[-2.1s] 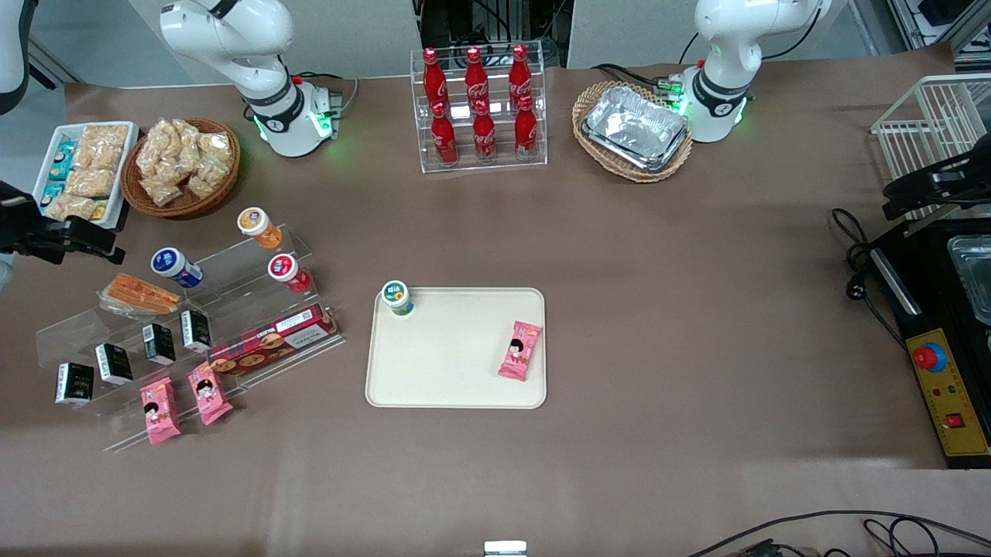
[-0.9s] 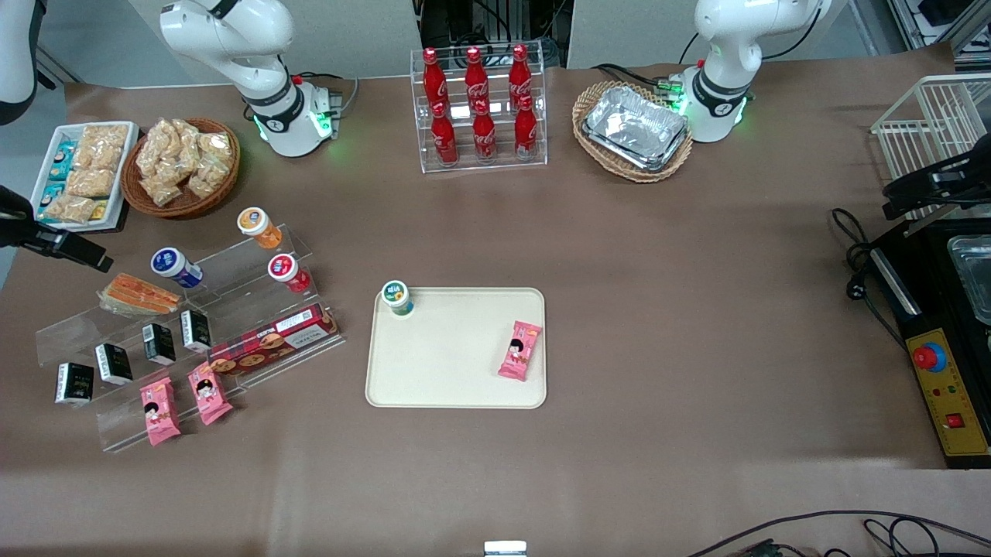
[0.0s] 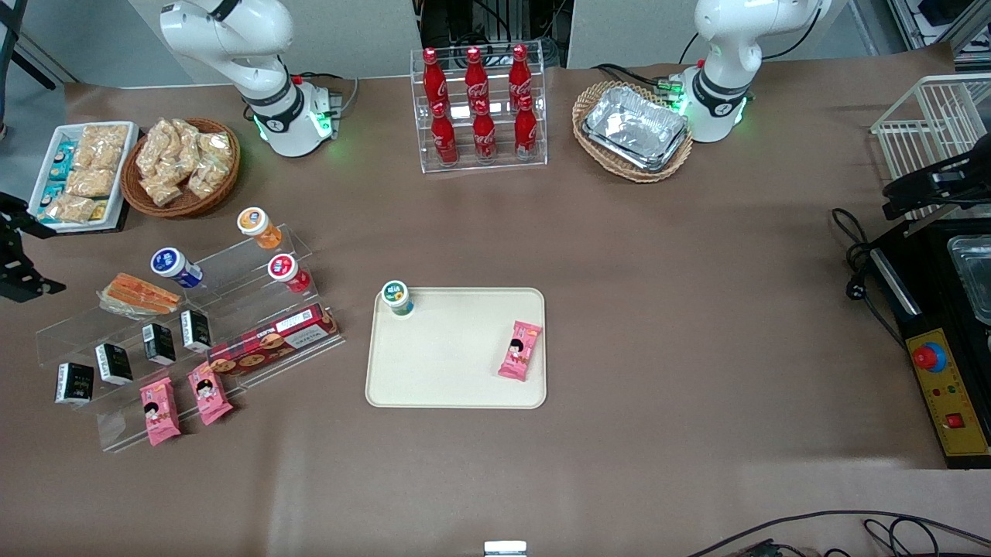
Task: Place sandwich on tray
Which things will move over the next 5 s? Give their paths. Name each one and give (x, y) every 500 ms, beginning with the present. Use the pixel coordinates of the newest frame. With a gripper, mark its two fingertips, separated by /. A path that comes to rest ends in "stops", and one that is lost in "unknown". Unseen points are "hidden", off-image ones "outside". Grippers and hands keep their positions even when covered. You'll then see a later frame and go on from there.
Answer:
wrapped sandwich: (141, 296) (141, 296) (141, 296) (141, 296) (141, 296) (141, 296) (144, 297) (125, 285) (110, 268) (216, 272) (345, 287)
gripper: (56, 239)/(63, 289) (49, 249)/(37, 300) (82, 274)/(64, 322) (105, 284)/(83, 328) (121, 275)/(101, 318) (135, 279)/(114, 320) (136, 295)/(127, 311) (108, 299)/(107, 300) (93, 287)/(93, 287) (201, 285)/(201, 285) (328, 302)/(328, 302)

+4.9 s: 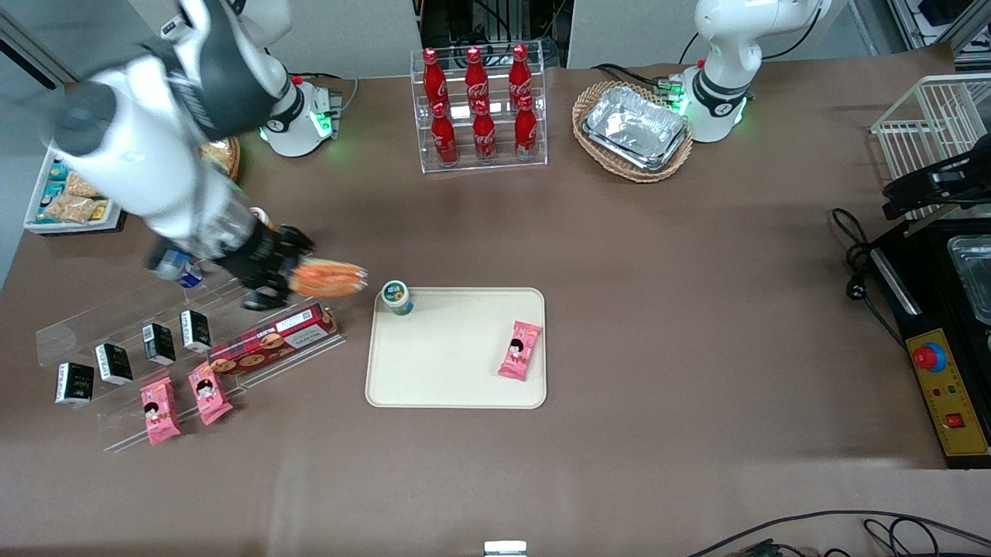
wrapped sandwich: (327, 278) (415, 318) (454, 346) (461, 364) (456, 369) stops
gripper: (303, 294)/(303, 294) (403, 333)/(403, 333) (435, 358)/(435, 358) (445, 376)/(445, 376) (446, 380)/(446, 380) (449, 383)/(448, 387) (448, 384)/(440, 414) (416, 340)/(410, 385) (346, 305)/(349, 353) (187, 284)/(221, 316) (75, 273)/(124, 283)

